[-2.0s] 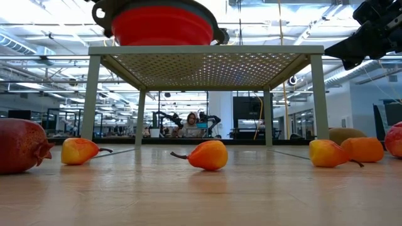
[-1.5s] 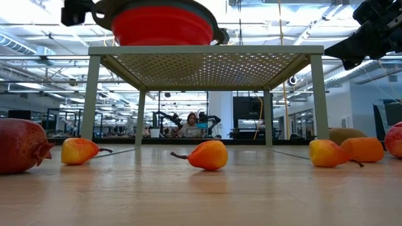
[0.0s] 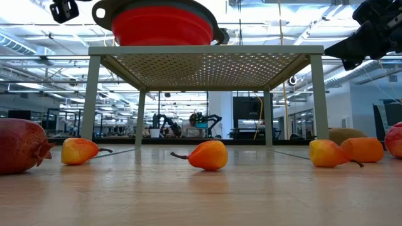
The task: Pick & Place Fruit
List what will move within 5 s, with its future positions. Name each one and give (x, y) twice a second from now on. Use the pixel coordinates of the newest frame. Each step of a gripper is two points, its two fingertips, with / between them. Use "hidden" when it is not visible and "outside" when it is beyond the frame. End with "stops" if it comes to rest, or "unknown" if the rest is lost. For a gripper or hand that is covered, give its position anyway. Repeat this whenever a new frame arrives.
robot's left gripper: outside (41, 27)/(41, 27) (16, 43)/(16, 43) (1, 63)/(1, 62) outside/(2, 54) outside outside outside outside outside outside

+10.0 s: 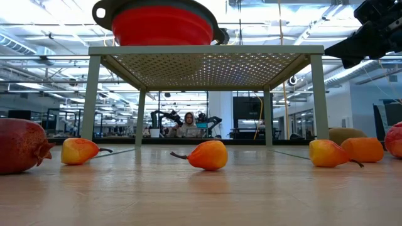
robot's left gripper: outside outside outside outside outside (167, 11)/outside (161, 34)/(164, 21) (153, 38)/(156, 25) (157, 43)/(158, 31) (158, 46)/(158, 35) (158, 46)/(158, 35)

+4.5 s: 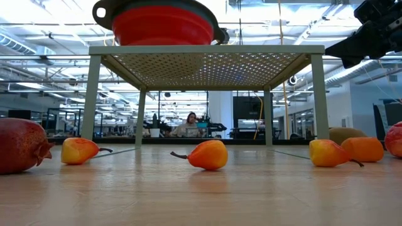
robot's left gripper: (158, 46)/(158, 35) (158, 46)/(158, 35) (158, 48)/(158, 33) (164, 6)/outside outside outside outside outside outside outside (83, 13)/(83, 13)
robot's right gripper: (325, 54)/(325, 54) (325, 54)/(325, 54) (325, 54)/(325, 54) (325, 54)/(325, 54) (323, 43)/(323, 43) (321, 25)/(321, 25) (321, 26)/(321, 26) (321, 25)/(321, 25) (320, 20)/(320, 20) (313, 23)/(313, 23) (292, 23)/(292, 23)

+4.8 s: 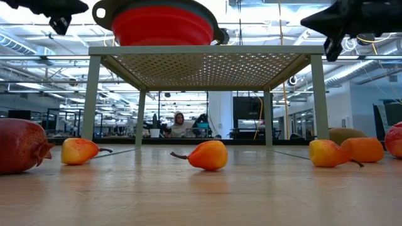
robot's left gripper: (87, 8)/(87, 8) (77, 16)/(77, 16) (74, 17)/(73, 16) (72, 16)/(72, 15) (71, 14)/(70, 14) (71, 14)/(70, 13) (71, 14)/(70, 12) (71, 11)/(70, 9) stops
robot's right gripper: (299, 23)/(299, 23) (284, 17)/(284, 17) (297, 34)/(297, 34) (331, 65)/(331, 65) (330, 71)/(331, 72) (328, 72)/(333, 76) (342, 102)/(353, 104) (338, 122)/(354, 122) (336, 139)/(355, 141) (342, 143)/(358, 145) (342, 141)/(357, 143)

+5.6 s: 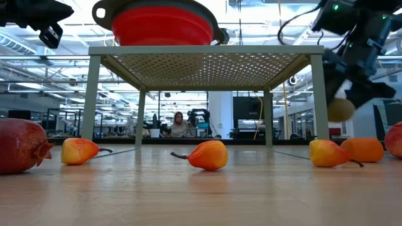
brown kiwi: (339, 110) (292, 51) (280, 15) (279, 11) hidden hidden hidden hidden hidden hidden hidden
robot's right gripper: (320, 107)/(336, 116) (281, 42)/(289, 60) (274, 2)/(275, 23) outside/(274, 20) outside outside outside outside outside outside outside

